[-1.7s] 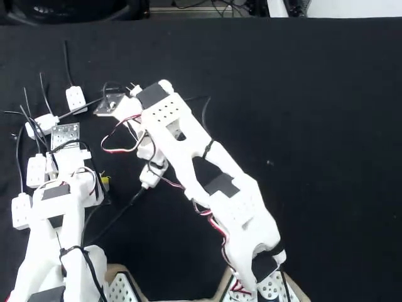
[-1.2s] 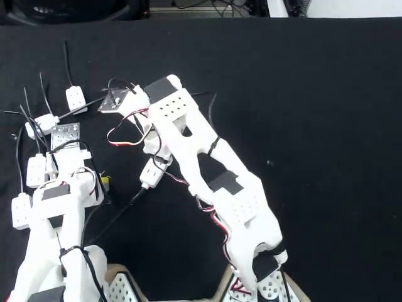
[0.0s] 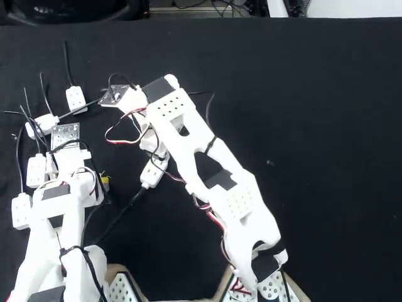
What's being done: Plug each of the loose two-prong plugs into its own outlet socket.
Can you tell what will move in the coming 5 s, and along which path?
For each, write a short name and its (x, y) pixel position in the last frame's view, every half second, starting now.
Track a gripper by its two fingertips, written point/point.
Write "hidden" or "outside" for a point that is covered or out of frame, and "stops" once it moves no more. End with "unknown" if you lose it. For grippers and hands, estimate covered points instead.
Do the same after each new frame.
white outlet socket with black cord: (155, 170) (155, 170) (153, 172) (148, 177) (144, 181) (142, 182) (141, 182) (139, 185) (140, 182) (151, 173) (164, 168)
left gripper: (106, 181)/(88, 184) (106, 181)/(88, 184) (106, 181)/(88, 184) (106, 181)/(88, 184) (106, 181)/(88, 184) (106, 181)/(88, 184) (105, 181)/(87, 184) (88, 177)/(72, 182) (77, 174)/(62, 181) stops
right gripper: (156, 158)/(166, 153) (155, 158)/(165, 153) (152, 161)/(162, 156) (147, 167)/(156, 161) (142, 173)/(151, 166) (139, 174)/(149, 168) (138, 174)/(147, 168) (135, 178)/(144, 172) (140, 175)/(149, 168) (155, 165)/(164, 158) (171, 163)/(180, 156)

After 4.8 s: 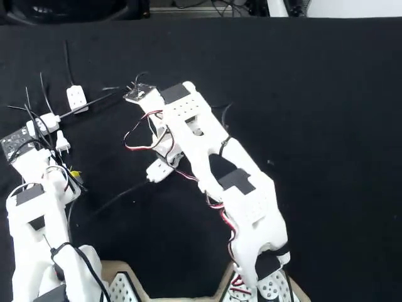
white outlet socket with black cord: (163, 167) (165, 170) (165, 171) (165, 172) hidden hidden (325, 98) (328, 100) (332, 104) (336, 107) (338, 109)
white two-prong plug with black cord: hidden (187, 174) hidden hidden hidden (229, 141) (295, 124) (324, 119) (328, 120) (332, 122) (334, 123)
left gripper: (77, 174)/(62, 181) (77, 174)/(62, 181) (77, 174)/(62, 181) (77, 174)/(62, 181) (75, 174)/(60, 181) (74, 173)/(60, 181) (73, 171)/(59, 179) (72, 171)/(58, 178) (72, 171)/(58, 178) (72, 171)/(58, 178) (60, 178)/(44, 185)
right gripper: (169, 160)/(177, 153) (175, 167)/(183, 160) (172, 172)/(178, 163) (168, 176)/(173, 167) (191, 156)/(199, 149) (223, 136)/(233, 132) (293, 117)/(303, 118) (307, 108)/(320, 110) (284, 106)/(303, 106) (262, 105)/(286, 102) (232, 133)/(254, 127)

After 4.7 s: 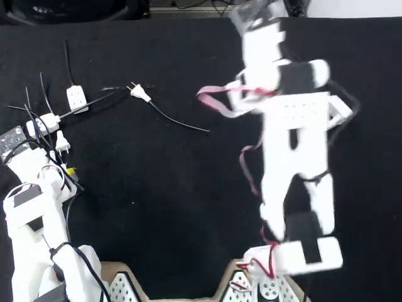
white outlet socket with black cord: hidden hidden hidden hidden hidden hidden (144, 176) (151, 177) (180, 181) (174, 182) (167, 186)
left gripper: (72, 171)/(58, 178) (51, 183)/(34, 189) (38, 192)/(19, 196) (27, 190)/(13, 193) (53, 175)/(45, 178) (137, 152)/(129, 155) (149, 154)/(141, 156) (139, 171)/(129, 171) (170, 174)/(159, 173) (161, 132)/(152, 134) (147, 145)/(138, 147)
right gripper: (252, 104)/(280, 101) (218, 153)/(238, 145) (197, 182)/(212, 172) (197, 182)/(210, 173) (214, 174)/(228, 168) (250, 159)/(265, 157) stops

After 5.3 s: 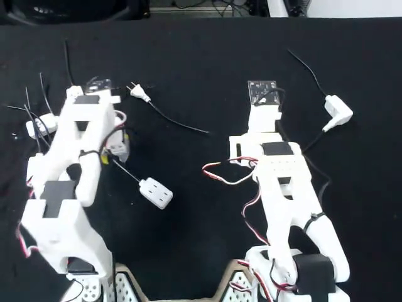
white outlet socket with black cord: (156, 193) (156, 193) (162, 188) (164, 183) hidden (165, 176) stops
left gripper: (113, 159)/(106, 161) (125, 192)/(97, 185) (146, 200)/(123, 187) (161, 202)/(138, 190) (175, 195)/(156, 186) (188, 173)/(174, 170) (182, 146)/(169, 146) (163, 120)/(151, 122) (152, 96)/(137, 100) (151, 83)/(134, 89) (142, 82)/(131, 87)
right gripper: (251, 159)/(266, 157) (251, 159)/(266, 157) (252, 159)/(267, 157) (257, 158)/(272, 158) (259, 158)/(274, 158) (262, 158)/(277, 158) (266, 157)/(281, 160) (271, 157)/(285, 161) stops

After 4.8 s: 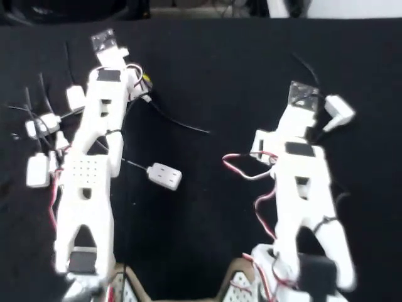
white two-prong plug with black cord: (141, 93) (130, 91) (125, 129) (131, 164) (148, 193) (140, 201) (135, 200) (132, 199) hidden hidden hidden
white outlet socket with black cord: (42, 125) (36, 129) stops
left gripper: (148, 82)/(134, 88) (134, 82)/(126, 86) (133, 121)/(123, 123) (142, 158)/(131, 159) (160, 185)/(147, 186) (133, 188)/(120, 190) (73, 197)/(59, 201) (50, 204)/(34, 208) (51, 207)/(36, 211) stops
right gripper: (271, 157)/(286, 160) (271, 157)/(286, 160) (271, 157)/(286, 160) (271, 157)/(286, 160) (268, 157)/(282, 160) (236, 168)/(251, 165) (168, 203)/(179, 191) (134, 218)/(144, 203) (133, 217)/(143, 204) (134, 216)/(141, 207) (180, 184)/(187, 176)

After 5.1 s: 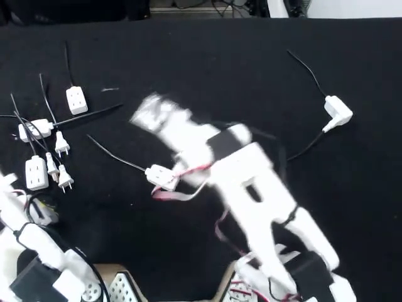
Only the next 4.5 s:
left gripper: (51, 207)/(36, 211) (95, 187)/(73, 202) (107, 187)/(89, 193) (107, 187)/(89, 193) (107, 187)/(89, 193) (98, 177)/(81, 182) (112, 164)/(92, 165) (127, 160)/(103, 159) (131, 161)/(105, 162) (134, 163)/(106, 165)
right gripper: (192, 175)/(200, 168) (220, 183)/(229, 177) (222, 187)/(231, 181) (236, 177)/(245, 172) (231, 177)/(239, 171) (201, 202)/(207, 194) (181, 216)/(186, 206) (175, 215)/(180, 205) (172, 213)/(178, 203) (169, 211)/(175, 201)

